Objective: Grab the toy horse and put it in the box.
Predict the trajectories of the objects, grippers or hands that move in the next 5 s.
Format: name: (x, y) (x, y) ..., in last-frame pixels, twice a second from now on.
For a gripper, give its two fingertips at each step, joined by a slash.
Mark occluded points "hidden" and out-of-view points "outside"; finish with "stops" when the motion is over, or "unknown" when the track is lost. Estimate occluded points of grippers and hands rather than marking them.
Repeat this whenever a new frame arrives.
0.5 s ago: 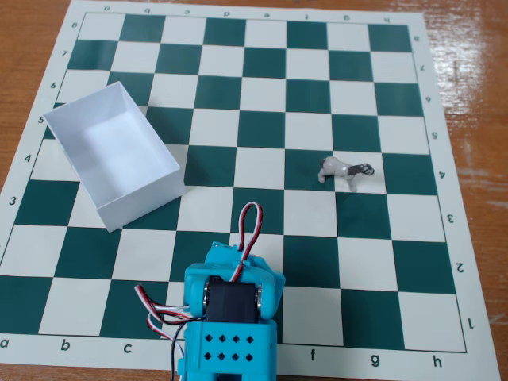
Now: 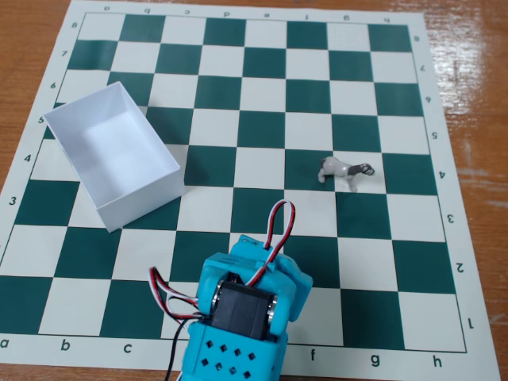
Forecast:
gripper: outside outside (260, 342)/(248, 366) (302, 277)/(299, 281) (314, 268)/(308, 274) (301, 265)/(282, 285) (289, 284)/(264, 298) (308, 271)/(282, 279) (307, 275)/(281, 282) (302, 271)/(280, 277) (302, 270)/(295, 272)

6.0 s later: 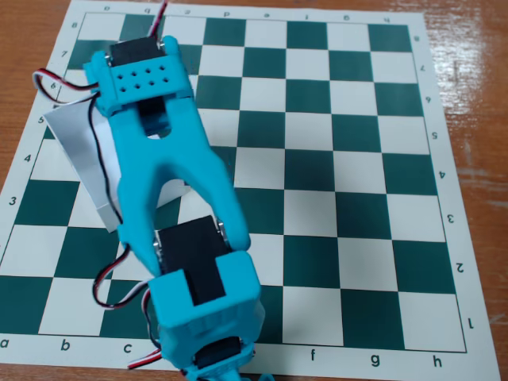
gripper: (187, 236)/(186, 243) (171, 262)/(171, 272) (159, 234)/(159, 261) (218, 263)/(218, 263) outside outside outside stops

